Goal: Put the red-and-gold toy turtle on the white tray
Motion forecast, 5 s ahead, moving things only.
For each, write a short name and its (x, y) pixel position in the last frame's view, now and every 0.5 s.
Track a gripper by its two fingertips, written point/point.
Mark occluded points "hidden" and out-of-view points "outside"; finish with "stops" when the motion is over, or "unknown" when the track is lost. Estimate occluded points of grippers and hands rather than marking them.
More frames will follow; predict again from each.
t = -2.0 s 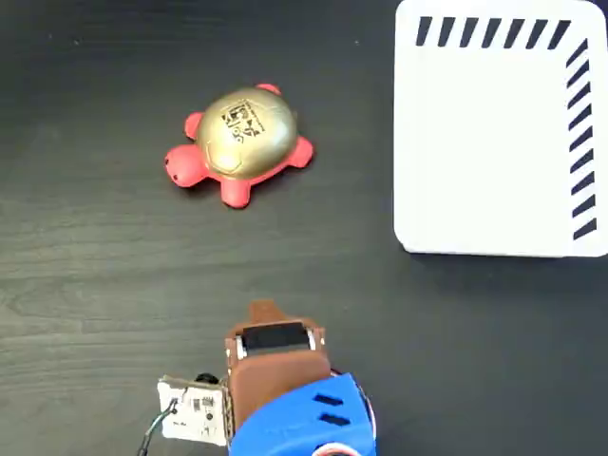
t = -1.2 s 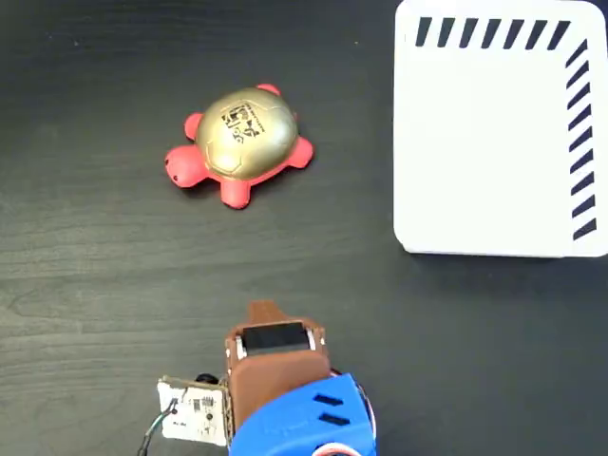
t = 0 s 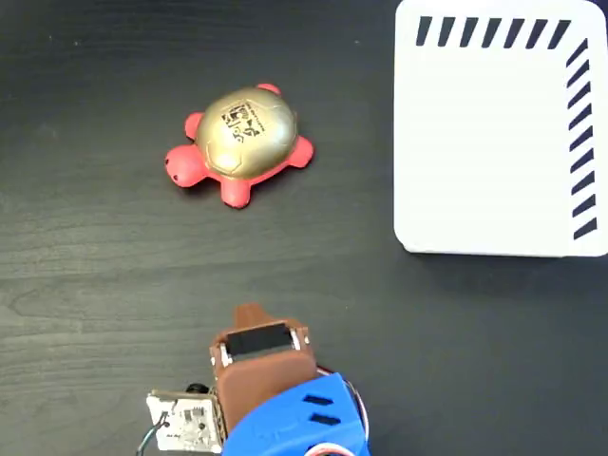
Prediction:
robot gripper: (243, 307)/(252, 305) (240, 306)/(249, 303) (239, 246)/(243, 237) (239, 182)/(237, 167) (243, 146)/(232, 105) (248, 155)/(223, 82) (250, 171)/(213, 80) (261, 174)/(225, 81) (267, 176)/(232, 82) (269, 179)/(236, 86) (270, 184)/(240, 92)

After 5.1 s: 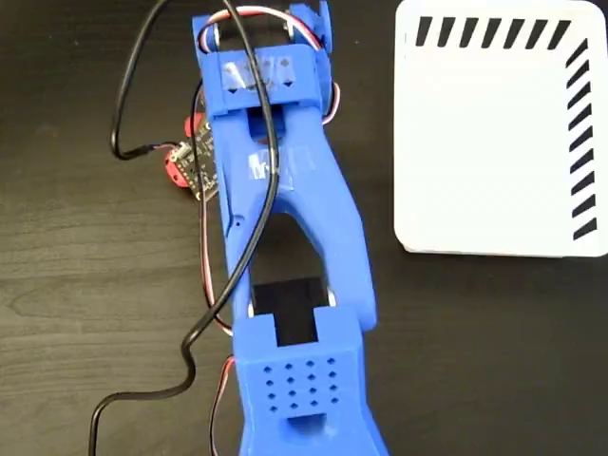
red-and-gold toy turtle: (241, 144) (245, 150) (248, 155) (248, 151) (245, 114) (261, 91) (427, 95) (517, 110) (516, 98) (511, 107) (504, 114)
robot gripper: (270, 184)/(240, 93) (268, 185)/(242, 104) (267, 185)/(243, 114) (266, 182)/(242, 111) (264, 143)/(241, 70) (279, 122)/(263, 47) (438, 131)/(447, 51) (522, 145)/(543, 69) (521, 134)/(541, 60) (517, 142)/(538, 69) (512, 148)/(534, 76)

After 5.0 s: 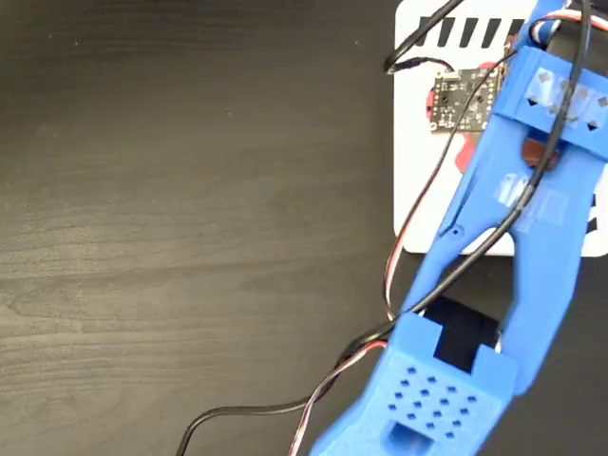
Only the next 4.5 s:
red-and-gold toy turtle: (504, 114) (497, 112) (489, 106) stops
robot gripper: (512, 148)/(534, 76) (511, 149)/(536, 64) (511, 149)/(540, 51) (511, 149)/(540, 51) (509, 98)/(534, 21) (445, 129)/(466, 76) (360, 194)/(375, 165) (275, 260)/(285, 253) (261, 287)/(270, 285) (265, 306)/(273, 304)

